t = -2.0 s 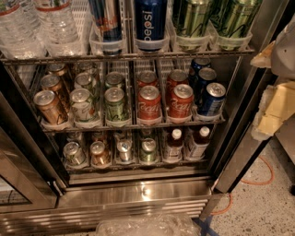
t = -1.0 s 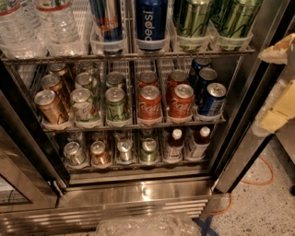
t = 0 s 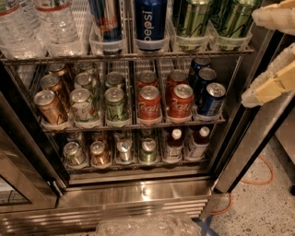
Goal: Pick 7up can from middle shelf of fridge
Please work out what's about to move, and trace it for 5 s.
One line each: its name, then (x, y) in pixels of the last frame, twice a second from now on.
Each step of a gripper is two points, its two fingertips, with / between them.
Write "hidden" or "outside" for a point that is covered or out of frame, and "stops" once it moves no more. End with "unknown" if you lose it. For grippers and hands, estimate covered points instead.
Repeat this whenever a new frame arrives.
robot gripper with yellow fingers: (243, 103)/(253, 15) (230, 105)/(241, 19) (195, 111)/(212, 26) (162, 126)/(187, 44) (141, 140)/(173, 59) (120, 140)/(162, 69) (117, 137)/(171, 80) (136, 134)/(193, 95) (137, 132)/(196, 96) (136, 134)/(195, 96) (124, 146)/(184, 105)

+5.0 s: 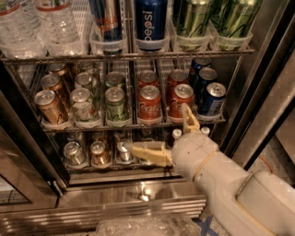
robot gripper with yellow fingers: (124, 146)/(184, 105) (109, 171)/(165, 121) (92, 192)/(145, 136) (90, 187)/(142, 133) (88, 183)/(138, 130) (86, 173)/(136, 122) (84, 170)/(134, 119) (80, 168)/(132, 120) (73, 165)/(129, 121) (71, 163)/(128, 118) (77, 151)/(117, 119)

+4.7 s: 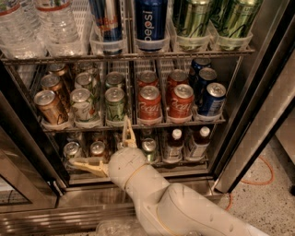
robot gripper with yellow fingers: (70, 161)/(126, 116) (80, 147)/(113, 121) (77, 148)/(114, 120) (74, 152)/(115, 118) (75, 145)/(108, 118) (73, 144)/(110, 115) (73, 136)/(110, 109) (71, 130)/(108, 105) (63, 133)/(102, 106) (59, 131)/(99, 104) (56, 129)/(97, 102)

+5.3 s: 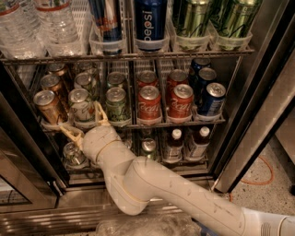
robot gripper with yellow fingers: (60, 126)/(96, 102) (63, 120)/(93, 102) (60, 123)/(93, 102) (60, 121)/(92, 101) (60, 120)/(91, 100) (63, 116)/(94, 98) (69, 114)/(102, 99) (69, 112)/(101, 97) (69, 110)/(99, 96) stops

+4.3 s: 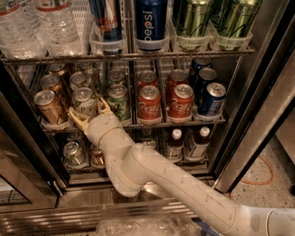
white and green 7up can: (85, 105) (85, 105) (84, 105) (83, 104) (78, 101) (75, 101) (77, 105) (79, 110) (76, 120) (85, 124) (87, 125)
second 7up can: (83, 88) (84, 87) (84, 87) (86, 87) (86, 88) (86, 92) (85, 96) (85, 100) (84, 106) stops
robot gripper with yellow fingers: (70, 109)/(98, 96) (69, 109)/(98, 96) (69, 109)/(97, 96) (68, 108)/(95, 94) (62, 107)/(89, 91) (59, 109)/(86, 91) (62, 115)/(88, 94) (65, 122)/(89, 98) (62, 134)/(85, 108) (71, 138)/(95, 112) (74, 139)/(97, 114)

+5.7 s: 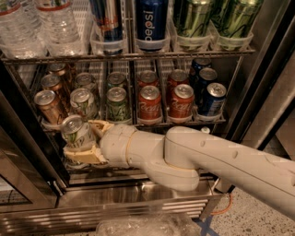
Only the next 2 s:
white and green 7up can: (78, 134) (82, 144) (93, 151) (102, 158) (109, 169)
robot gripper with yellow fingers: (64, 150)/(88, 121) (67, 161)/(93, 130) (76, 167)/(103, 136) (83, 174)/(113, 142) (89, 183)/(120, 149)

